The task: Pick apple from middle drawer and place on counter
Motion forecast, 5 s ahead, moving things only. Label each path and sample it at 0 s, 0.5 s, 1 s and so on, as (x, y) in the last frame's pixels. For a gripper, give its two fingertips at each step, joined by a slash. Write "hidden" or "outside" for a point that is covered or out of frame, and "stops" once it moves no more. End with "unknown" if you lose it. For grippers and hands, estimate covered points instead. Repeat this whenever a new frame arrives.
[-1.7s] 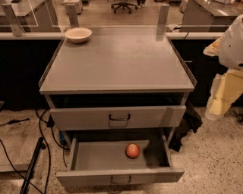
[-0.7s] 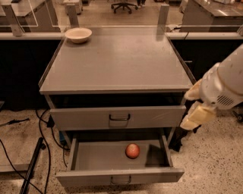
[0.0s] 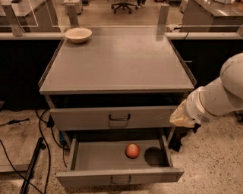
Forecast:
robot gripper with yellow fingers: (172, 116)/(171, 121) (171, 122)/(170, 127) (171, 128)/(170, 133) (167, 134)/(166, 138) (157, 141)/(156, 144) (157, 143)/(156, 146) (155, 146)/(154, 150) (152, 149)/(151, 153) (147, 150)/(146, 153) (142, 148)/(141, 155) (139, 143)/(134, 160)

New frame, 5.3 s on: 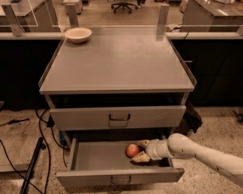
red apple: (133, 151) (132, 151) (130, 153) (131, 153) (134, 155) (137, 153) (139, 148) (135, 133) (132, 117) (130, 109) (129, 103)
robot gripper with yellow fingers: (138, 143)/(132, 160) (134, 143)/(128, 160) (131, 144)/(125, 161) (131, 144)/(125, 160) (134, 146)/(128, 162) (137, 144)/(132, 161) (137, 139)/(133, 156) (134, 122)/(129, 142) (131, 106)/(124, 128) (129, 97)/(122, 121) (128, 91)/(120, 115)

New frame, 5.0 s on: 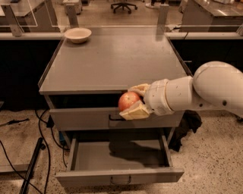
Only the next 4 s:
red apple: (129, 103) (127, 85) (121, 70) (118, 66) (118, 65) (119, 69) (120, 72) stops
robot gripper with yellow fingers: (128, 91)/(120, 115) (126, 73)/(118, 96) (120, 60)/(112, 81) (117, 56)/(109, 74) (117, 56)/(109, 73) (118, 61)/(110, 76) (119, 64)/(110, 79) stops

